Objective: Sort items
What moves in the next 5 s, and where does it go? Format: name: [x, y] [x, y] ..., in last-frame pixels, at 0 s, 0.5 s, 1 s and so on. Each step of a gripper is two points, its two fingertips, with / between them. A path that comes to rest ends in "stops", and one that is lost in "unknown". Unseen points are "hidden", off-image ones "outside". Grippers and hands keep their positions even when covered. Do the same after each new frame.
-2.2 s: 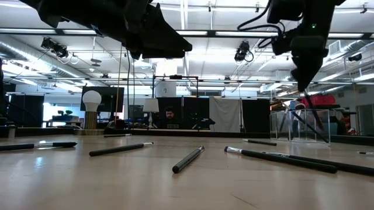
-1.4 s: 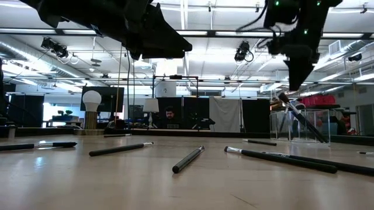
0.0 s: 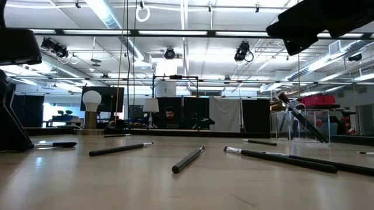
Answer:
black makeup brush with long bristles: [35, 146] [38, 147] [42, 148] [45, 148] [45, 149] [50, 147] [75, 129] [160, 57] [201, 1] [206, 4] [217, 13]
robot's left gripper: [27, 147]/[25, 152] [38, 152]/[38, 155] [49, 149]/[49, 149] [59, 137]/[59, 137] [45, 149]/[42, 153] [25, 166]/[24, 167] [76, 132]/[76, 132] [204, 23]/[205, 22] outside outside [229, 0]/outside
robot's right gripper: [278, 23]/[268, 33] [291, 16]/[278, 28] [302, 8]/[287, 23] [302, 8]/[286, 23] [302, 8]/[286, 23] [303, 15]/[288, 29] [304, 23]/[289, 35] [278, 77]/[263, 82] outside outside outside

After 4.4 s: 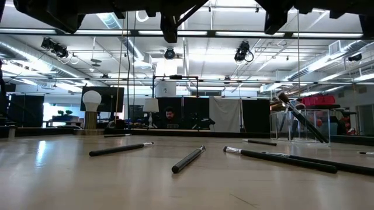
black makeup brush with long bristles: [204, 2] [215, 11] [265, 21] [289, 49] [288, 89] [288, 111] [287, 117] [286, 120] stops
black makeup brush with small tip: [121, 149] [121, 149] [121, 149] [121, 149] [121, 149] [121, 149] [121, 149] [121, 149] [121, 149] [121, 149] [123, 136]
robot's left gripper: outside outside [222, 37]/[230, 16] [222, 38]/[230, 19] [222, 39]/[229, 20] [222, 39]/[229, 20] [222, 39]/[229, 20] [214, 42]/[222, 24] [136, 83]/[141, 71] [127, 132]/[136, 133] [135, 147]/[144, 151]
robot's right gripper: outside outside [287, 2]/[287, 3] [290, 36]/[290, 36] [287, 79]/[287, 79] [284, 96]/[285, 96] [283, 95]/[290, 97] [268, 53]/[270, 60] outside [324, 80]/[317, 83] [316, 74]/[309, 77]

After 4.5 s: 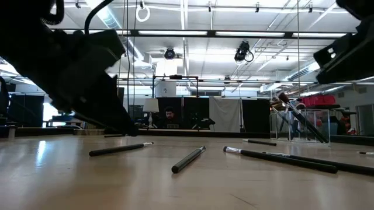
black makeup brush with small tip: [121, 149] [123, 136] [126, 122] [129, 109] [175, 43] [200, 2] [195, 1] [209, 11] [238, 16] [238, 21] [240, 27]
robot's left gripper: [127, 132]/[136, 133] [135, 147]/[144, 151] [124, 162]/[125, 163] [168, 108]/[169, 108] outside outside outside outside [216, 24]/[222, 4] [230, 36]/[237, 27] [234, 32]/[235, 32]
robot's right gripper: [324, 80]/[317, 83] [316, 74]/[309, 77] [326, 73]/[318, 76] [327, 67]/[319, 70] [261, 63]/[256, 68] outside/[219, 7] outside [208, 2]/[208, 2] [241, 14]/[241, 14] [242, 16]/[242, 16] [242, 23]/[242, 23]

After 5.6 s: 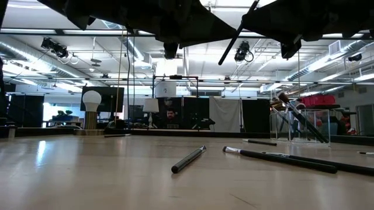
black makeup brush with small tip: [241, 29] [240, 29] [240, 29] [239, 27] [239, 25] [240, 21] [245, 21] [268, 22] [301, 41] [293, 61] [287, 100]
robot's left gripper: [234, 34]/[234, 34] [231, 41]/[238, 31] [234, 45]/[240, 37] [240, 50]/[241, 49] [240, 47]/[241, 47] [241, 44]/[242, 43] [241, 44]/[242, 43] [234, 62]/[243, 52] [231, 68]/[242, 57] [230, 70]/[242, 59] [230, 71]/[242, 60]
robot's right gripper: [242, 22]/[242, 25] [242, 23]/[242, 24] [242, 22]/[242, 22] [242, 22]/[242, 22] [257, 12]/[253, 24] outside/[251, 9] outside outside [297, 34]/[297, 35] [286, 54]/[286, 54] [279, 86]/[279, 86]

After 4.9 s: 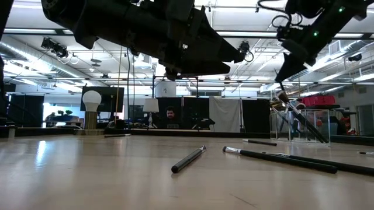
black makeup brush with small tip: [286, 97] [288, 110] [289, 118] stops
black makeup brush with tapered tip: [371, 153] [371, 153] [371, 153] [371, 153] [371, 153] [371, 153] [371, 153] [370, 153] [369, 154] [368, 99] [368, 57]
robot's left gripper: [230, 71]/[242, 60] [230, 71]/[242, 60] [230, 71]/[242, 60] [230, 71]/[242, 59] [230, 71]/[242, 60] [230, 72]/[241, 61] [230, 73]/[241, 62] [229, 74]/[241, 62] [229, 74]/[241, 62] [236, 54]/[247, 41] [247, 21]/[255, 1]
robot's right gripper: [277, 81]/[277, 81] [281, 98]/[282, 98] [277, 91]/[281, 92] [269, 34]/[268, 39] outside outside outside outside outside outside outside

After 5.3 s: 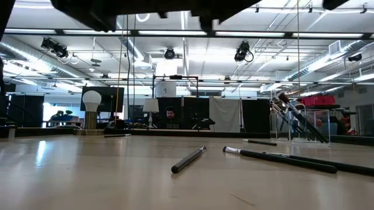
black makeup brush with tapered tip: hidden hidden hidden [363, 26] [351, 34] [330, 48] [313, 58] [299, 70] [294, 95] [296, 112] [299, 117]
robot's left gripper: outside outside outside outside outside outside [285, 21]/[300, 7] [272, 48]/[287, 38] stops
robot's right gripper: outside outside outside outside [330, 11]/[306, 29] [306, 13]/[302, 16] [292, 6]/[291, 7] [292, 66]/[292, 66] [285, 80]/[285, 80] [286, 101]/[287, 102] [284, 96]/[288, 98]

